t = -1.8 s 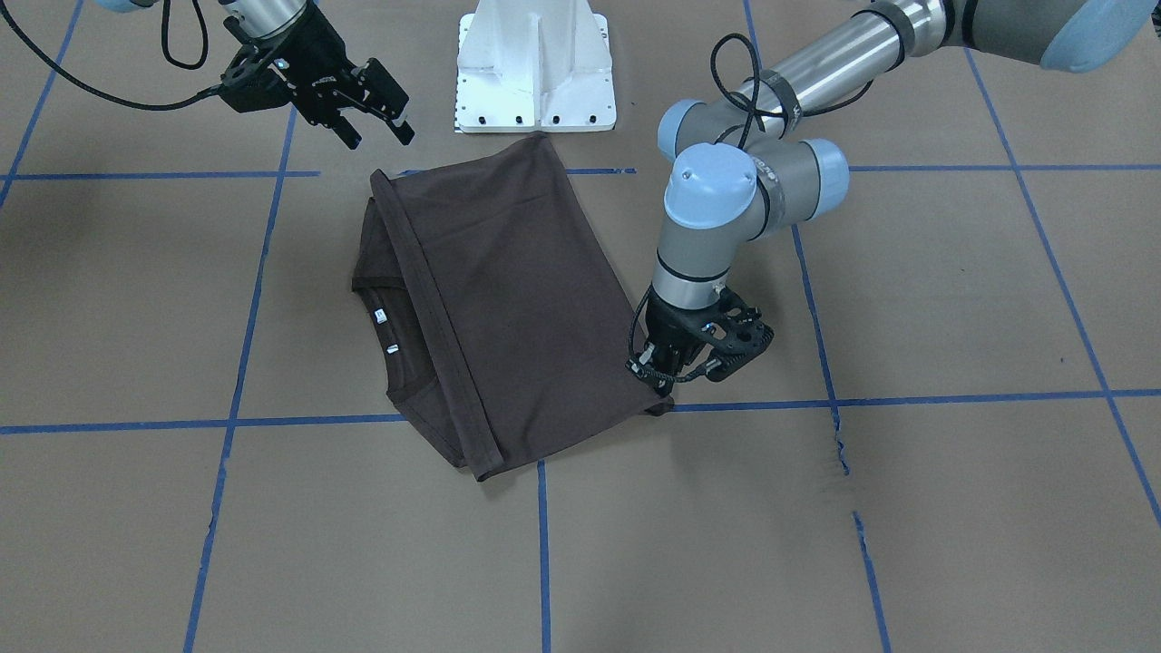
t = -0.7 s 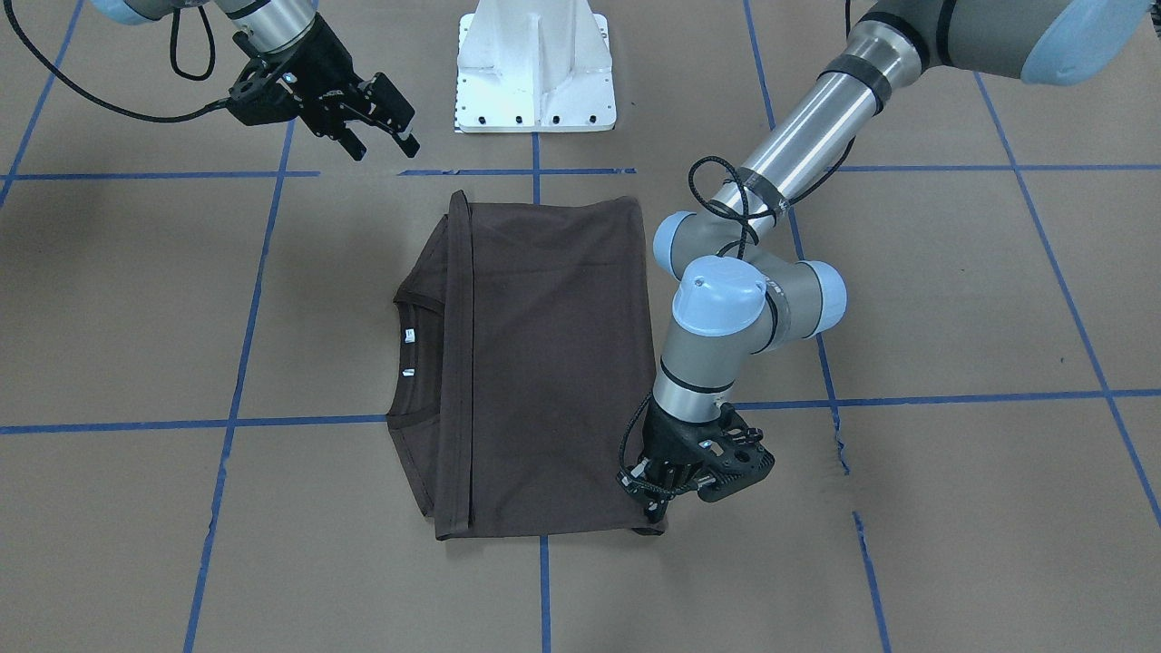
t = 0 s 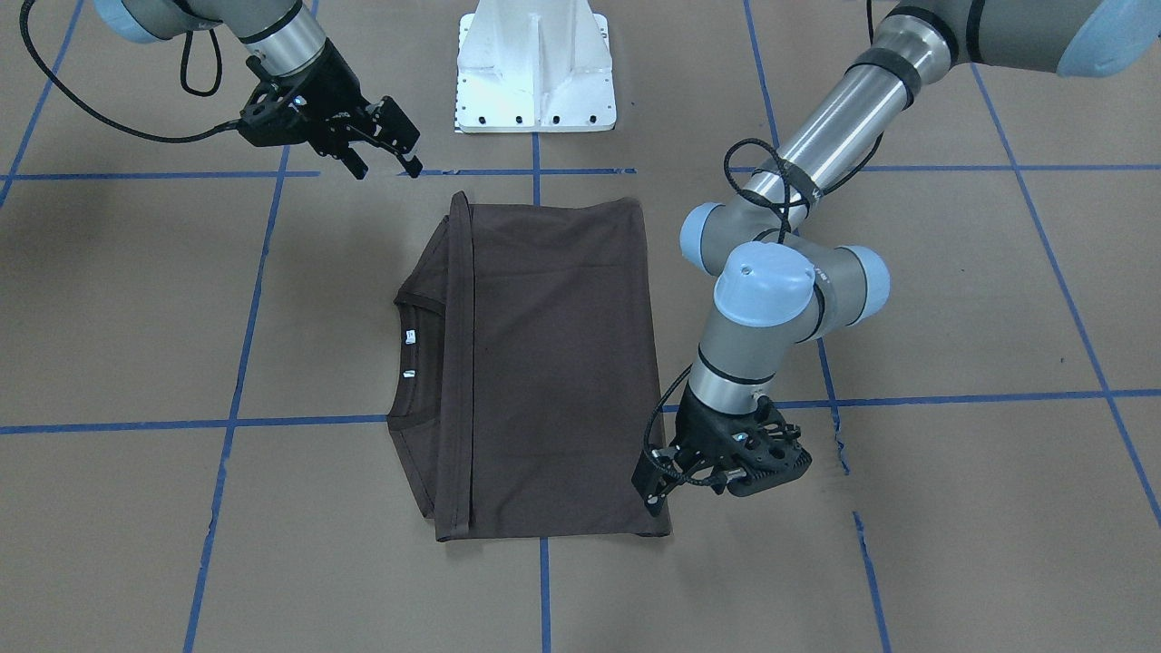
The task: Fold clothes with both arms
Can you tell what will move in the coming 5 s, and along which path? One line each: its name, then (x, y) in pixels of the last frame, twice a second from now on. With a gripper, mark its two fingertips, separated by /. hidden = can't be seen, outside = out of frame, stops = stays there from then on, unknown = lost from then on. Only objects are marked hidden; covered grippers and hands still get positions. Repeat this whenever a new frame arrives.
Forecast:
robot's left gripper: (710, 492)/(655, 510) (730, 392)/(665, 408) (734, 358)/(669, 372) (735, 356)/(671, 371) (735, 356)/(670, 370) (733, 356)/(669, 370) (729, 355)/(664, 369) (722, 351)/(657, 364) (703, 331)/(637, 340) (706, 330)/(640, 338) (715, 331)/(650, 339)
robot's right gripper: (418, 177)/(368, 179) (460, 201)/(400, 201) (486, 221)/(426, 220) (484, 225)/(425, 224) (476, 227)/(419, 225) (462, 229)/(403, 227) (431, 238)/(371, 235) (407, 234)/(343, 233) (438, 259)/(371, 261) (449, 331)/(382, 335) (445, 375)/(378, 381)

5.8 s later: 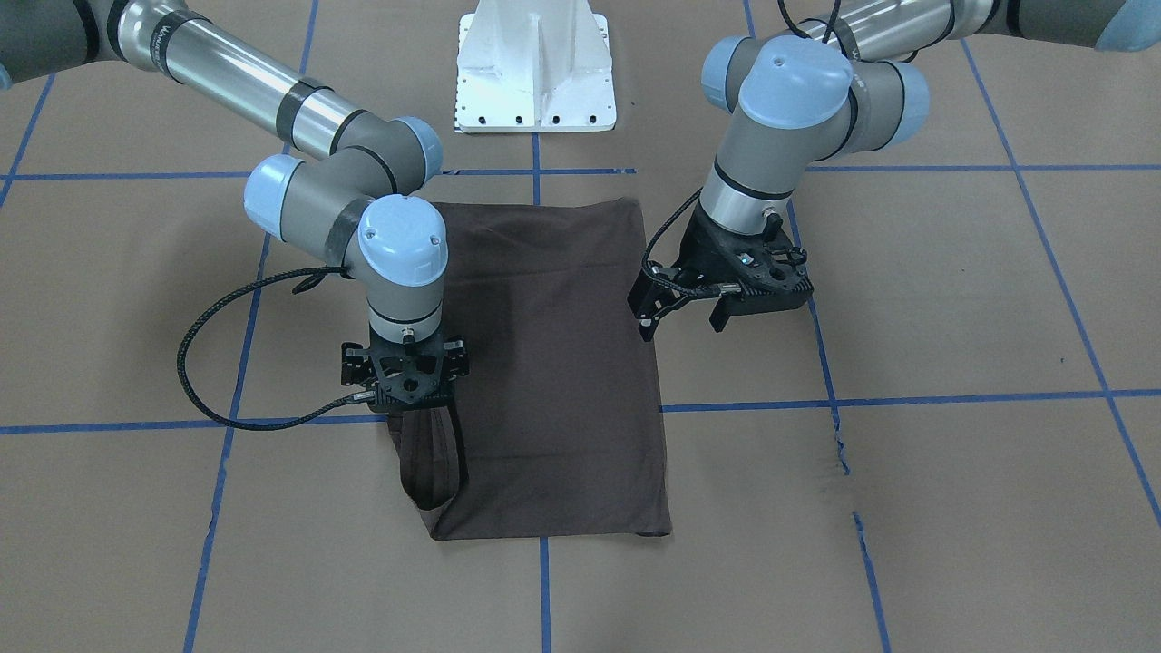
robot's left gripper: (712, 330)/(647, 338) (704, 327)/(639, 334) (695, 295)/(633, 303) (675, 220)/(627, 237) (655, 203)/(613, 223) (643, 211)/(605, 230) stops
robot's right gripper: (438, 387)/(371, 393) (384, 411)/(313, 418) (410, 380)/(338, 389) (459, 297)/(392, 302) (480, 269)/(413, 273) stops

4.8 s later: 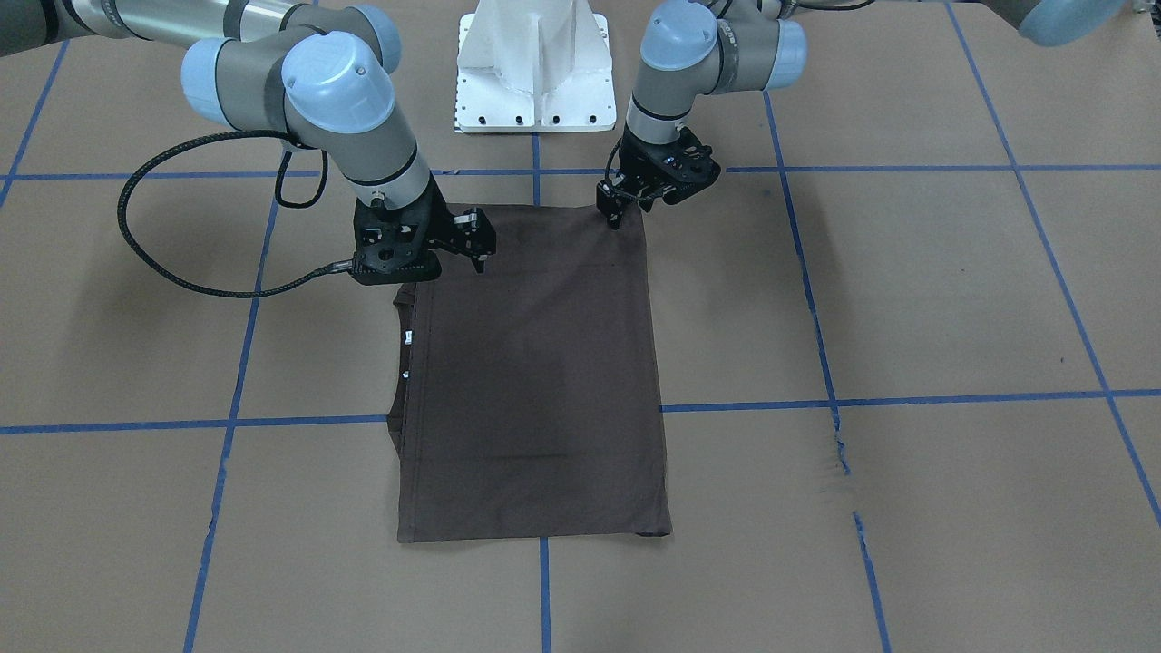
robot's left gripper: (642, 212)/(612, 227) (637, 208)/(610, 222) (625, 209)/(617, 213) (620, 205)/(618, 206) (616, 199)/(614, 200) stops
robot's right gripper: (478, 269)/(412, 274) (478, 269)/(412, 274) (477, 270)/(411, 275) (476, 266)/(410, 269) (503, 236)/(450, 216) (500, 226)/(461, 197) (487, 222)/(450, 191) (486, 227)/(449, 196) stops

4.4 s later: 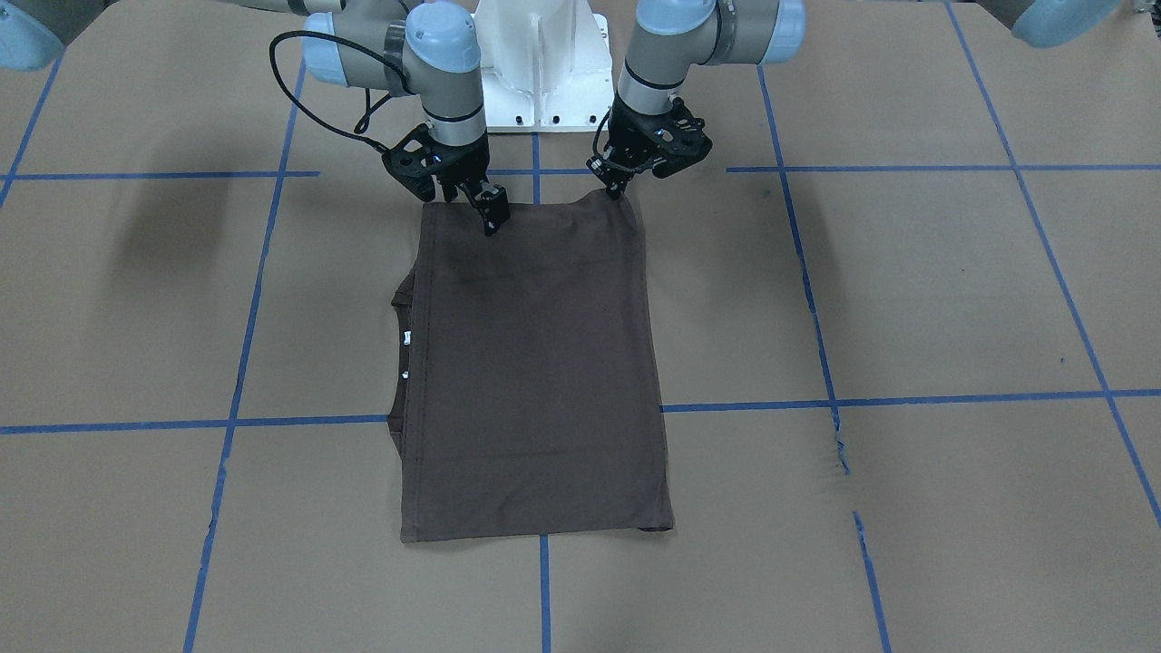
dark brown T-shirt: (530, 370) (530, 370) (530, 370) (530, 369) (531, 368) (531, 367) (538, 340) (544, 316) (548, 309) (550, 334) (553, 360)
robot's left gripper: (613, 198)/(612, 198) (613, 198)/(612, 198) (614, 198)/(612, 199) (612, 197)/(610, 198) (611, 197)/(609, 198) (610, 195)/(608, 196) (610, 175)/(608, 176) (605, 126)/(603, 127) (616, 146)/(615, 146) (634, 205)/(632, 205) (654, 293)/(652, 293)
robot's right gripper: (491, 233)/(454, 202) (489, 234)/(453, 203) (488, 231)/(457, 205) (488, 231)/(459, 208) (486, 227)/(473, 216) (482, 220)/(481, 220) (482, 204)/(481, 204) (486, 168)/(485, 167) (492, 199)/(491, 198) (511, 268)/(510, 267) (512, 333)/(511, 332)

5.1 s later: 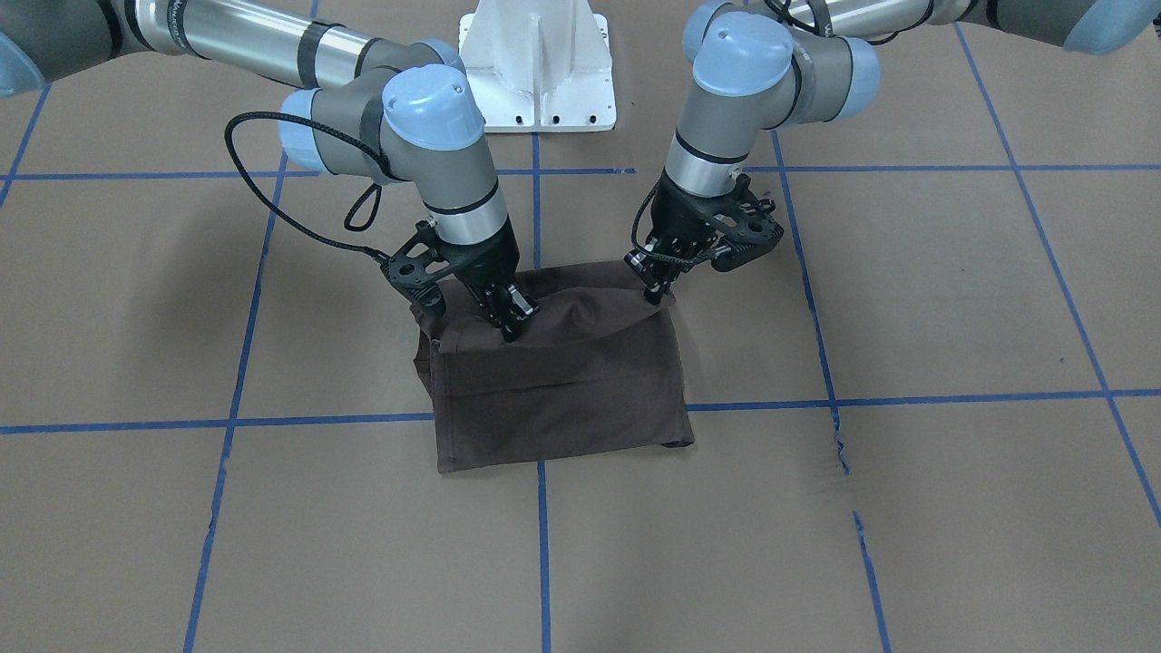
robot's left gripper: (654, 301)/(652, 302) (660, 359)/(658, 360) (812, 503)/(772, 527) (881, 486)/(820, 513) (1094, 426)/(1012, 436) outside outside outside outside outside outside
robot's right gripper: (513, 338)/(512, 337) (523, 392)/(521, 389) (470, 539)/(434, 501) (362, 573)/(301, 529) (48, 547)/outside outside outside outside outside outside outside

